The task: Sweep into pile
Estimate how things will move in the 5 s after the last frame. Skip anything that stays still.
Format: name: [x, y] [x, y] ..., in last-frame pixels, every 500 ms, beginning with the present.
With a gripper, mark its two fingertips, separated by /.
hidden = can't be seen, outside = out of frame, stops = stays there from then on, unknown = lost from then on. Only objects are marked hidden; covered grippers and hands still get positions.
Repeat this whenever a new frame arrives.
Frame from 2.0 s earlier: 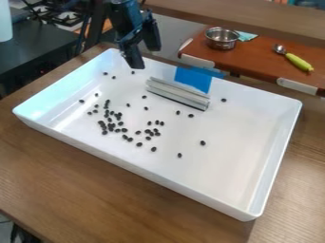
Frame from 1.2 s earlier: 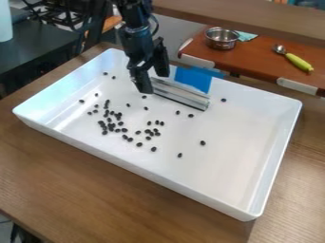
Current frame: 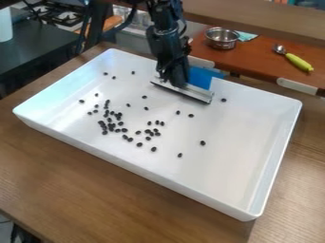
silver metal bar: [182, 89] [175, 93] [154, 106] [132, 119] [122, 125] [127, 125] [179, 111] [232, 98] [240, 99] [239, 104] [227, 112]
black beans: [131, 121] [130, 121] [127, 124] [124, 127] [117, 130] [111, 133] stops
robot gripper: [179, 87]/[185, 82] [172, 92]/[178, 86] [150, 104]/[156, 98] [127, 116]/[133, 109] [116, 121]/[123, 114] [121, 122]/[128, 115] [172, 109]/[179, 102] [224, 96]/[230, 89] [234, 98]/[240, 90] [234, 102]/[240, 94] [222, 110]/[227, 101]

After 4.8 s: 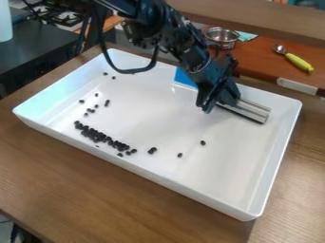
silver metal bar: [239, 107] [210, 118] [162, 132] [141, 130] [183, 85] [157, 76] [148, 70] [144, 70] [141, 74] [134, 81] [112, 97]
robot gripper: [234, 106]/[239, 97] [204, 117]/[210, 108] [154, 129]/[161, 120] [131, 128]/[139, 120] [177, 83]/[182, 74] [150, 75]/[155, 66] [143, 69]/[147, 61] [140, 69]/[144, 61] [137, 73]/[141, 65] [129, 81]/[133, 73] [107, 96]/[111, 87]

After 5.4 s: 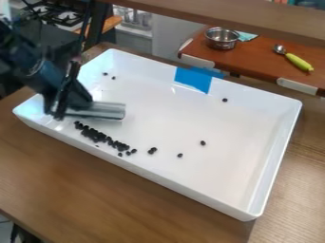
silver metal bar: [92, 110] [112, 91] [132, 72] [147, 57] [146, 56] [142, 72] [138, 83] [133, 97] [128, 112] [124, 126] [143, 122]
black beans: [110, 134] [110, 134] [109, 135] [109, 135] [107, 133] [108, 133] [109, 135] [111, 137] [111, 140] [112, 144] [112, 146]
robot gripper: [87, 108]/[91, 99] [108, 90]/[111, 82] [128, 73]/[131, 64] [144, 59]/[147, 50] [143, 57]/[146, 49] [139, 74]/[142, 66] [135, 85]/[138, 76] [128, 99]/[132, 89] [123, 113]/[127, 103] [118, 126]/[122, 116] [136, 121]/[140, 111]

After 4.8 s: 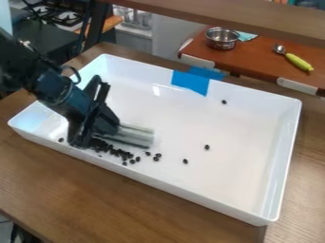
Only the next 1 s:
silver metal bar: [121, 134] [177, 113] [218, 117]
robot gripper: [115, 134]/[119, 123] [171, 112]/[175, 102] [211, 114]/[216, 105]

